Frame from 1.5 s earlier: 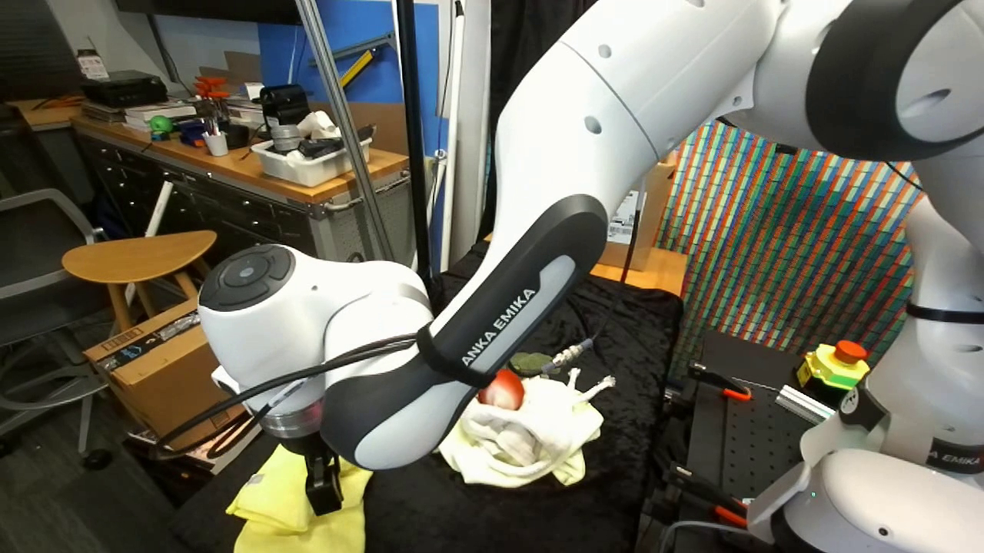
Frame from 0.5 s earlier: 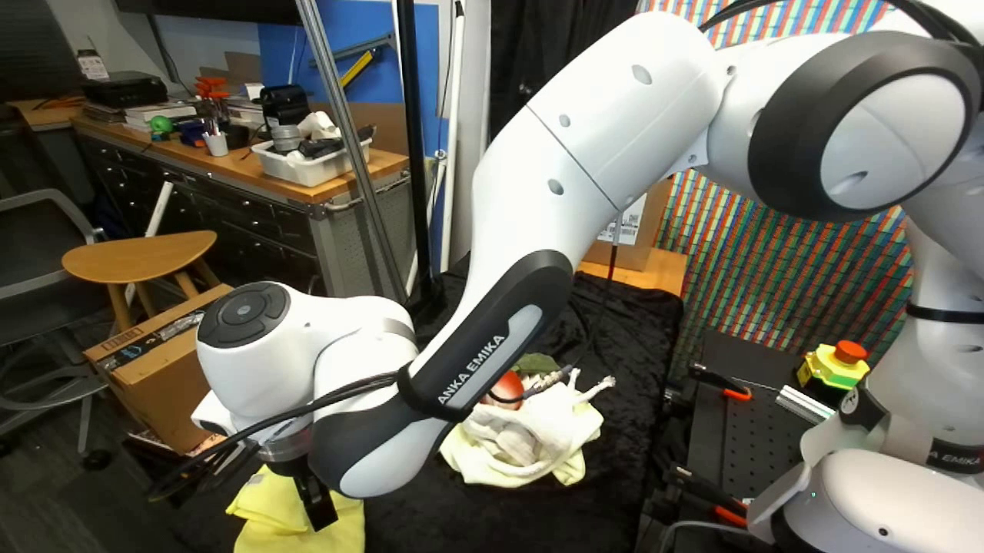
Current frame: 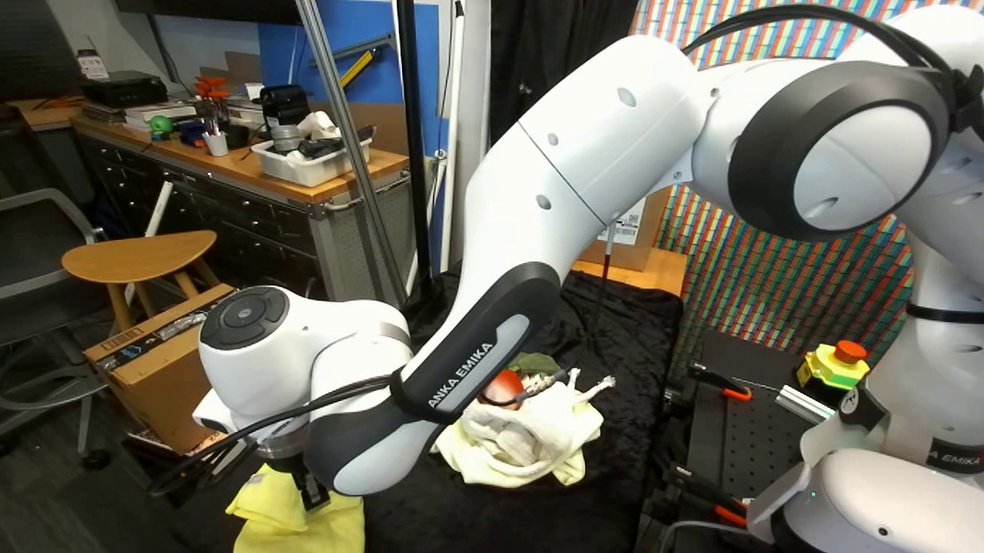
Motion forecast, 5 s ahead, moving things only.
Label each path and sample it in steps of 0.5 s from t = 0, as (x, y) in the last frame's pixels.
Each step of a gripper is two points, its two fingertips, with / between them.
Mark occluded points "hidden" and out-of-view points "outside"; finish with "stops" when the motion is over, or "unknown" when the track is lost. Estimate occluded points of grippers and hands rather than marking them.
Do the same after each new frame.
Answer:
yellow cloth: (303, 510) (304, 507) (304, 504) (327, 462) (396, 404) (443, 390) (461, 391) (463, 399) (465, 407) stops
gripper: (308, 464)/(319, 496) (322, 474)/(323, 476) (322, 453)/(322, 456) (323, 369)/(323, 373) (391, 308)/(391, 312) (454, 287)/(454, 290) (491, 292)/(490, 295) (499, 296)/(497, 303) (503, 285)/(498, 320) (499, 296)/(493, 347) (503, 340)/(506, 396)

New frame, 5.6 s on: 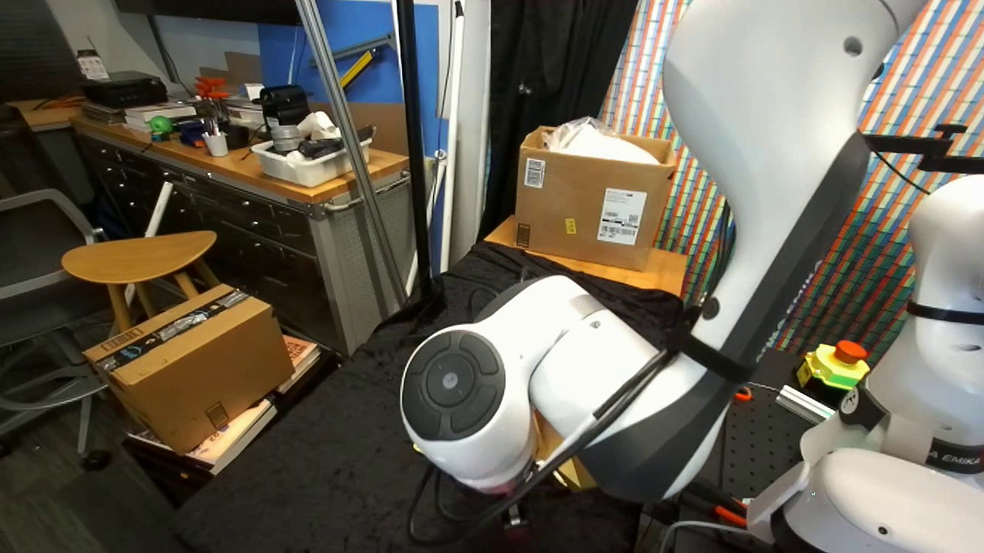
pink cloth with orange print: hidden hidden hidden hidden hidden hidden hidden hidden hidden (476, 522) (462, 480)
gripper: (501, 435)/(517, 503) (491, 513)/outside (483, 541)/outside outside outside outside outside outside (462, 540)/(460, 546) (458, 464)/(456, 469) (462, 393)/(459, 396)

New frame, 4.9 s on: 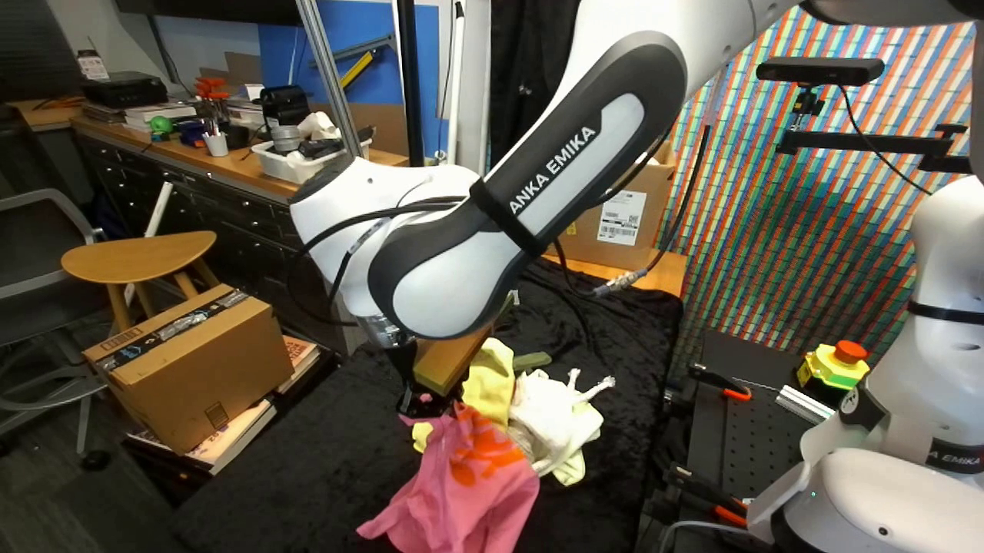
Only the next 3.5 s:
pink cloth with orange print: (461, 492) (465, 449) (474, 435) (480, 429) stops
gripper: (459, 409)/(456, 413) (470, 355)/(467, 358) (501, 337)/(498, 340) (528, 362)/(525, 365) (532, 363)/(524, 370) (551, 351)/(523, 377) (585, 351)/(553, 392) (631, 334)/(604, 381)

